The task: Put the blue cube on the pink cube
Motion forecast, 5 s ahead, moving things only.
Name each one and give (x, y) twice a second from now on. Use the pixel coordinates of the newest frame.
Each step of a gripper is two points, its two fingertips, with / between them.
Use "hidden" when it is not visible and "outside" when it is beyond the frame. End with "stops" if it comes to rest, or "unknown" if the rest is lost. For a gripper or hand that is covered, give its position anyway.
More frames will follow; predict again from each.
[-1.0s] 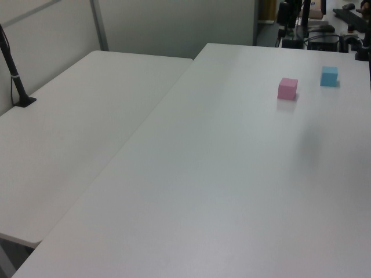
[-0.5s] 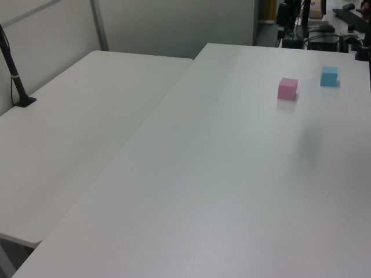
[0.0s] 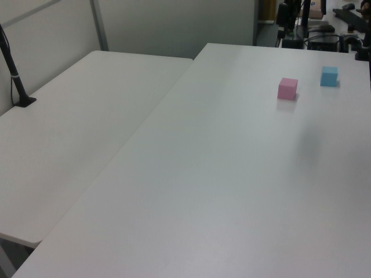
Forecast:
blue cube: (329, 76) (329, 76) (329, 76) (329, 76) (329, 76) (329, 76) (326, 72) (303, 62) (291, 68) (287, 74) (288, 75)
gripper: (290, 30)/(281, 39) (294, 27)/(286, 38) (323, 24)/(326, 34) (341, 40)/(341, 51) (334, 61)/(332, 72) (331, 69)/(329, 79) (329, 71)/(328, 78) (303, 59)/(299, 66) (293, 65)/(288, 71) (290, 71)/(285, 78) (292, 68)/(285, 78)

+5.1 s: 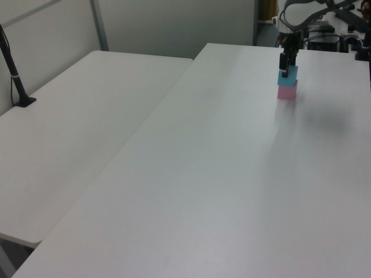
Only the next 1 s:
gripper: (293, 66)/(286, 77) (309, 32)/(296, 42) (318, 13)/(306, 23)

